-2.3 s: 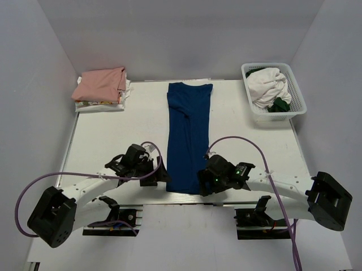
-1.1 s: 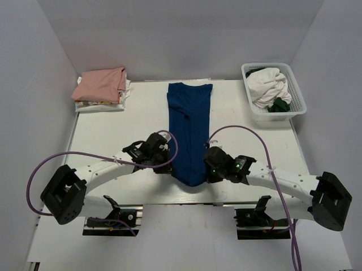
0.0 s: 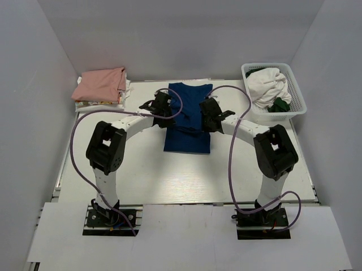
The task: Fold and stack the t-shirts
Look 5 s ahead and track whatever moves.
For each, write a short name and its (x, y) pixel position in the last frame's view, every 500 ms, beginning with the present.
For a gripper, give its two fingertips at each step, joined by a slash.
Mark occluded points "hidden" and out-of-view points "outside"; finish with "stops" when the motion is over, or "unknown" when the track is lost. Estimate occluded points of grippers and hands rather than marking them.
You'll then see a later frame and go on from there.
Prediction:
navy blue printed t-shirt: (188, 119) (188, 117) (188, 117) (188, 117) (188, 121) (185, 132) (181, 137) (180, 136) (180, 133) stops
robot's left gripper: (173, 125)/(173, 125) (161, 110)/(175, 105) (156, 140)/(171, 136) (165, 143)/(170, 142) (168, 145)/(168, 145) (167, 152)/(167, 152) (160, 138)/(160, 138) (158, 120)/(158, 120) (160, 114)/(160, 114) (151, 107)/(166, 102) (154, 126)/(169, 124)
robot's right gripper: (206, 129)/(206, 129) (201, 105)/(216, 107) (203, 138)/(218, 140) (200, 145)/(213, 147) (207, 149)/(207, 149) (210, 161)/(210, 161) (206, 146)/(206, 146) (205, 127)/(205, 127) (204, 122)/(204, 122) (196, 106)/(209, 109) (198, 118)/(211, 119)

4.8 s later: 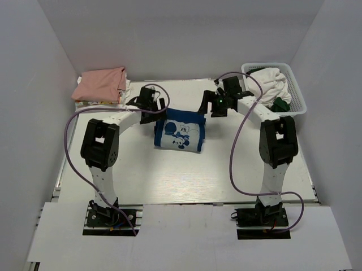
navy blue printed t-shirt: (180, 130) (180, 130) (180, 130) (162, 115) (128, 93) (117, 82) (110, 80) (104, 79) (102, 80) stops
robot's left gripper: (150, 121)/(166, 118) (161, 125)/(171, 124) (167, 125)/(167, 125) (149, 102)/(150, 102) (122, 76)/(123, 77) (104, 63)/(105, 63) (90, 68)/(91, 68) (82, 70)/(83, 70) (72, 78)/(88, 75) (80, 82)/(97, 79) (93, 81)/(111, 77)
robot's right gripper: (198, 114)/(211, 116) (199, 121)/(212, 122) (200, 120)/(213, 121) (200, 122)/(212, 122) (197, 122)/(209, 123) (197, 121)/(209, 121) (196, 119)/(207, 119) (195, 115)/(206, 116) (194, 113)/(205, 113) (194, 117)/(205, 118) (200, 124)/(211, 124)

